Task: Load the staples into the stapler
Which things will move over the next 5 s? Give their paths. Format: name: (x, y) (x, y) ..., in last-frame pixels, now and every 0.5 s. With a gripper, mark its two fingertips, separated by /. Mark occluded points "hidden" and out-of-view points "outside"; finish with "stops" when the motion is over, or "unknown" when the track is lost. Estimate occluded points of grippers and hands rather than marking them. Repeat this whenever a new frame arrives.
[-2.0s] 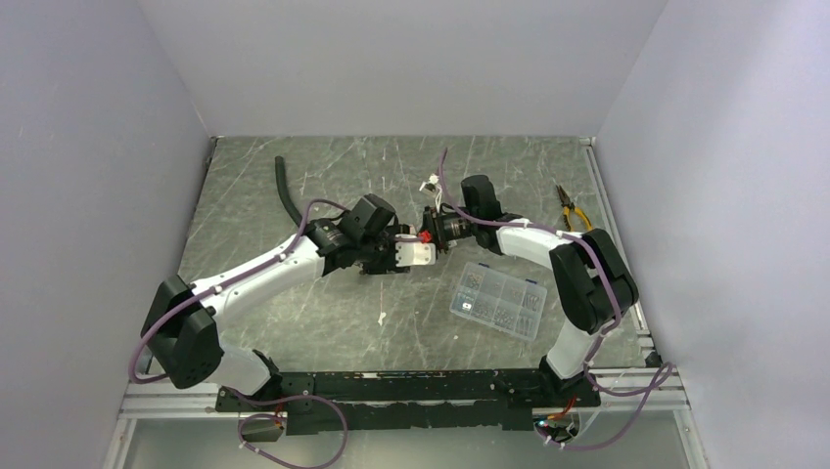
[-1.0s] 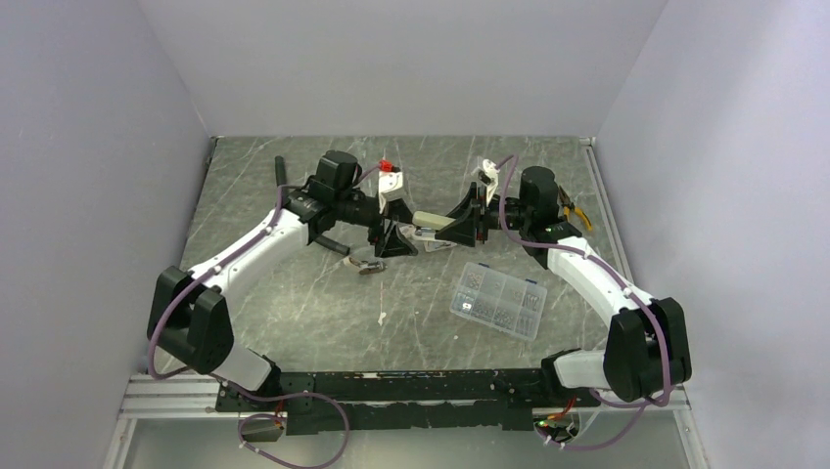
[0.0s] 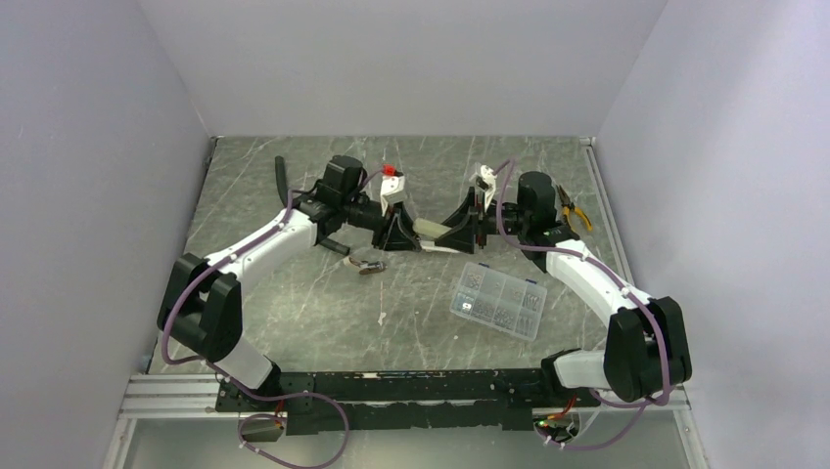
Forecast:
beige stapler: (438, 234) (438, 264) (438, 264) (438, 263) (432, 247) (433, 242) (437, 247) (438, 258) (438, 268) stops
robot's left gripper: (422, 240)/(421, 248) (421, 262)/(420, 271) (420, 261)/(420, 270) (419, 258)/(419, 267) (401, 243)/(402, 252) (393, 236)/(395, 246) (399, 242)/(401, 252) (405, 260)/(407, 270) (407, 273)/(410, 282) (404, 264)/(411, 292) (408, 271)/(411, 290)
robot's right gripper: (435, 240)/(437, 228) (427, 246)/(430, 224) (420, 257)/(422, 236) (421, 251)/(422, 243) (451, 238)/(454, 229) (458, 240)/(462, 232) (459, 238)/(462, 230) (460, 250)/(463, 241) (457, 259)/(459, 250) stops

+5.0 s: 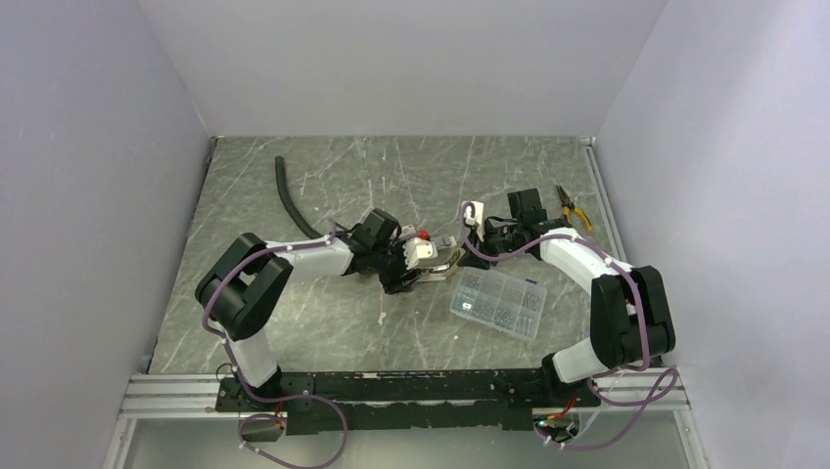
small tray of staples: (440, 244) (440, 244) (440, 244) (440, 244) (440, 244) (440, 244) (440, 244) (439, 244) (435, 244) (420, 247) (389, 283)
robot's left gripper: (408, 271)/(411, 290) (412, 275)/(412, 276) (412, 275)/(412, 276) (413, 274)/(414, 281) (410, 255)/(415, 281) (428, 221)/(436, 248) (424, 233)/(432, 258) (435, 241)/(438, 252) (428, 243)/(430, 251) (414, 244)/(416, 252) (380, 282)/(382, 290)
robot's right gripper: (458, 262)/(460, 252) (464, 262)/(466, 252) (465, 262)/(466, 252) (468, 263)/(473, 241) (465, 237)/(475, 218) (471, 230)/(483, 211) (472, 235)/(484, 217) stops

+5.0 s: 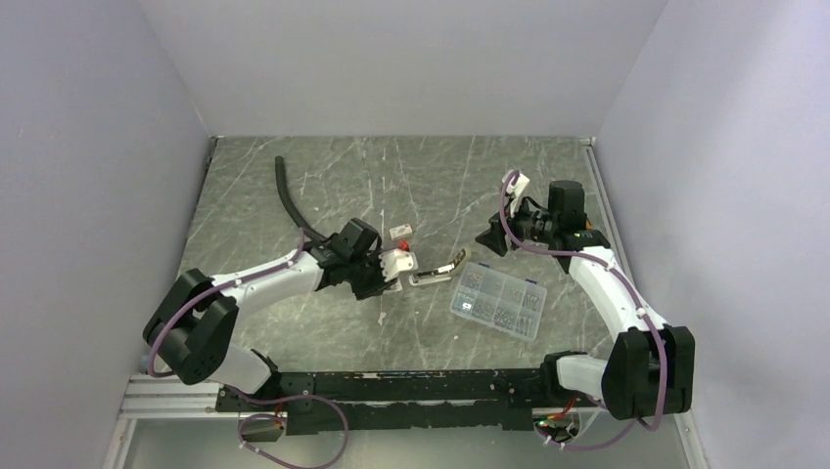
small tray of staples: (386, 286) (385, 303) stops
robot's left gripper: (379, 285)/(381, 293) (379, 299)/(382, 311) (377, 284)/(382, 311) (336, 223)/(355, 247) (292, 207)/(323, 220) stops
robot's right gripper: (477, 238)/(489, 221) (478, 238)/(491, 221) (477, 237)/(490, 221) (416, 276)/(422, 258) (386, 309)/(394, 297) (381, 306)/(389, 296) (384, 309)/(390, 301) (385, 308)/(391, 300) (387, 306)/(394, 299) stops

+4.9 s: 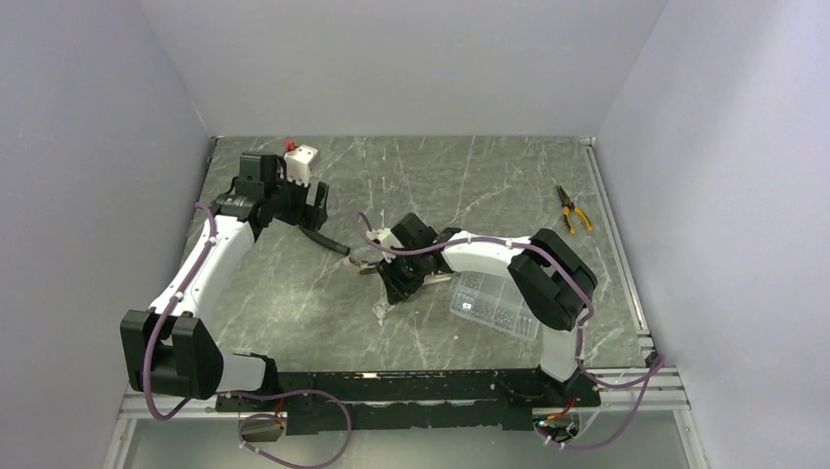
robot's right gripper: (390, 302)/(396, 295) (392, 300)/(396, 296) (391, 298)/(394, 295) (389, 296)/(392, 293) (396, 284)/(397, 280) (424, 267)/(423, 262) (425, 266)/(424, 261) (422, 272)/(421, 267) stops

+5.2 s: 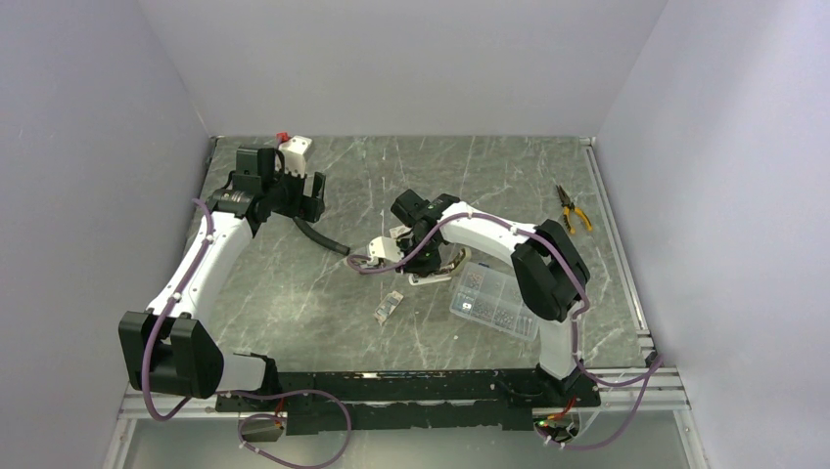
robot's right gripper: (424, 276)/(423, 271) (424, 275)/(423, 271) (423, 276)/(422, 272) (422, 277)/(421, 272) (422, 277)/(421, 272) (421, 277)/(420, 273) (420, 278)/(419, 273) (417, 282)/(416, 274) (413, 286)/(413, 271) (417, 263)/(420, 246) (424, 274)/(428, 258)

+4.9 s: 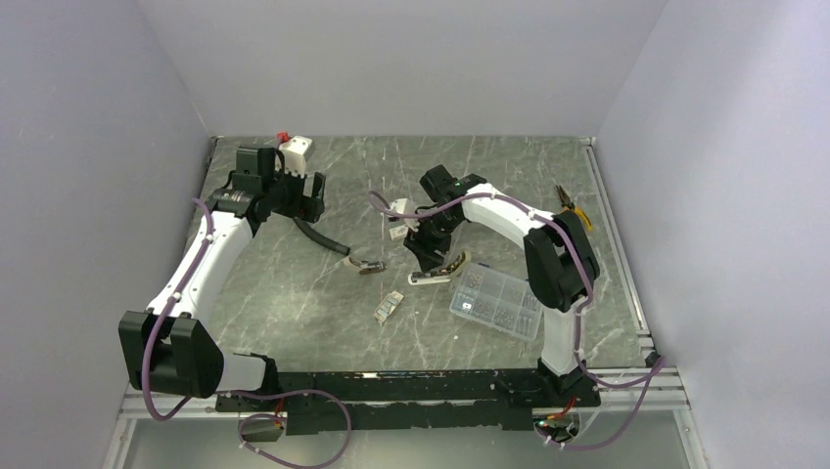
robot's left gripper: (290, 197)/(323, 208) (290, 197)/(323, 208) (290, 197)/(323, 208) (290, 197)/(323, 208) (296, 198)/(328, 210) (375, 209)/(385, 229) (412, 231)/(402, 254) (417, 243)/(405, 261) (409, 240)/(401, 263) (415, 237)/(407, 261) (427, 240)/(417, 262)
robot's right gripper: (424, 271)/(427, 255) (426, 277)/(428, 266) (425, 273)/(426, 267) (424, 271)/(425, 268) (424, 268)/(424, 266) (413, 234)/(413, 232) stops

